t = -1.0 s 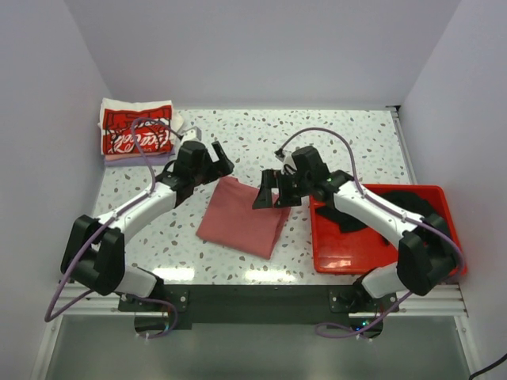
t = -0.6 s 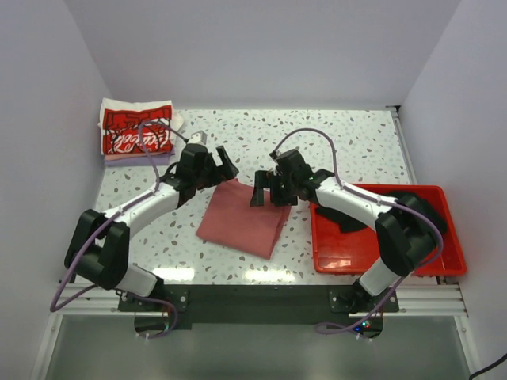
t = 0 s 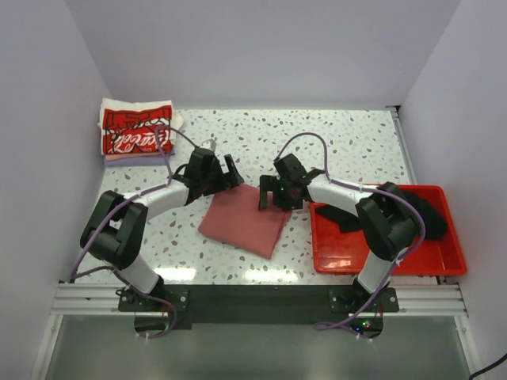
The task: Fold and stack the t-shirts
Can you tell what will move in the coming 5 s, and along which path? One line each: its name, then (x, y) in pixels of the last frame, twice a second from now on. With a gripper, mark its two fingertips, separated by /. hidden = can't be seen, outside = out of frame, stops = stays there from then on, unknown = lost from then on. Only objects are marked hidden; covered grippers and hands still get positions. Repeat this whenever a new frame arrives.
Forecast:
folded pink t-shirt: (245, 219) (244, 214) (244, 211) (244, 211) (244, 211) (244, 211) (245, 210) (230, 202) (205, 172) (181, 136) (166, 113)
robot's left gripper: (221, 188)/(242, 181) (216, 192)/(238, 184) (204, 179)/(227, 172) (193, 200)/(217, 191) (199, 212)/(221, 205) (210, 210)/(227, 206) (220, 206)/(224, 205) (204, 189)/(208, 189) (183, 158)/(187, 159) (166, 117)/(169, 119) (156, 96)/(159, 97)
robot's right gripper: (260, 208)/(284, 209) (255, 199)/(279, 198) (254, 191)/(276, 185) (284, 190)/(309, 186) (292, 201)/(318, 199) (294, 203)/(320, 201) (296, 205)/(323, 202) (296, 206)/(323, 202) (293, 201)/(320, 195) (296, 203)/(322, 195) (297, 203)/(324, 196)

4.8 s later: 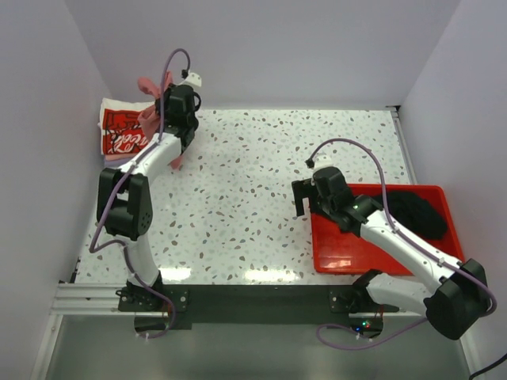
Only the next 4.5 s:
folded pink t-shirt: (166, 120) (164, 101) (159, 95) (149, 117) (141, 128) (139, 129) stops
robot's left gripper: (157, 101)/(161, 102) (155, 86)/(159, 87) (148, 83)/(152, 84) (133, 100)/(136, 101) (117, 108)/(121, 109) (102, 115)/(127, 117) (96, 106)/(125, 104) (136, 91)/(167, 84) (172, 150)/(198, 143) (189, 207)/(212, 200)
robot's right gripper: (297, 203)/(323, 196) (297, 204)/(324, 196) (299, 203)/(326, 196) (300, 205)/(327, 198) (297, 202)/(324, 195) (296, 203)/(323, 196) (296, 203)/(323, 196) (289, 201)/(315, 195) (289, 207)/(314, 201) (287, 215)/(312, 209)

